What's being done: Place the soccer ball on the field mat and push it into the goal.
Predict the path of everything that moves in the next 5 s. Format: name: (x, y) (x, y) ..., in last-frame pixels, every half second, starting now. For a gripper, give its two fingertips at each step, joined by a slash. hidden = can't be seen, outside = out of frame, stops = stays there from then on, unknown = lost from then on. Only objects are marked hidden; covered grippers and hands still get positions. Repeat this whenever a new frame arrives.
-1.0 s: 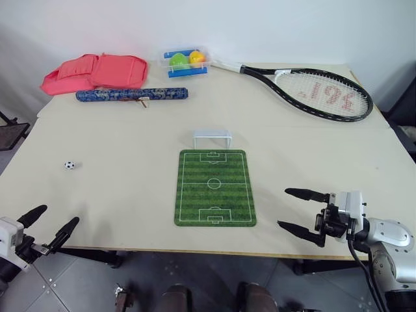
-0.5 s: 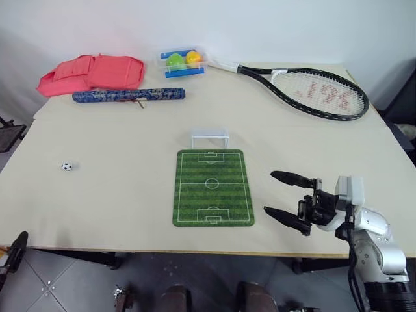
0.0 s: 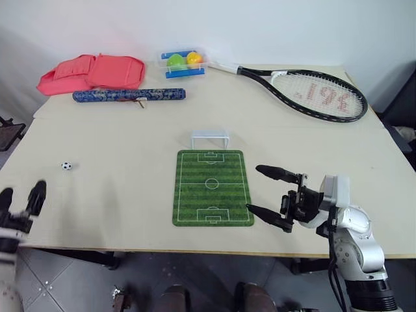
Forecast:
small black and white soccer ball: (66, 166) (60, 169) (71, 165) (127, 144) (206, 210) (209, 212) (211, 209) (210, 209) (207, 209) hidden hidden
left gripper: (10, 189)/(43, 181) (52, 159)/(82, 155) (70, 161)/(86, 161) (131, 139)/(138, 146) (214, 207)/(215, 218) (216, 209)/(218, 220) (218, 203)/(220, 224) (212, 196)/(214, 221) (190, 185)/(192, 208) (203, 187)/(204, 202) (216, 189)/(217, 196)
right gripper: (256, 168)/(246, 205) (255, 162)/(244, 199) (260, 166)/(248, 202) (272, 181)/(265, 222) (310, 210)/(306, 249) (308, 209)/(302, 247) (304, 206)/(297, 244) (298, 201)/(291, 238) (295, 193)/(288, 230) (295, 195)/(288, 232) (295, 198)/(287, 234)

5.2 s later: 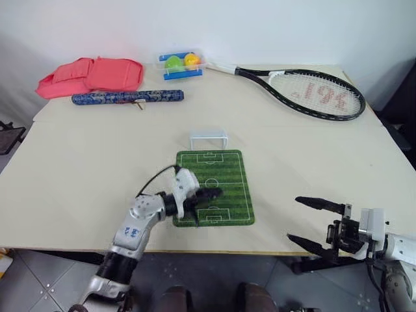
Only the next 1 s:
small black and white soccer ball: hidden (201, 157) (195, 136)
left gripper: (221, 190)/(222, 193) (161, 175)/(163, 178) (122, 182)/(125, 185)
right gripper: (295, 199)/(287, 235) (302, 177)/(283, 205) (305, 163)/(283, 187)

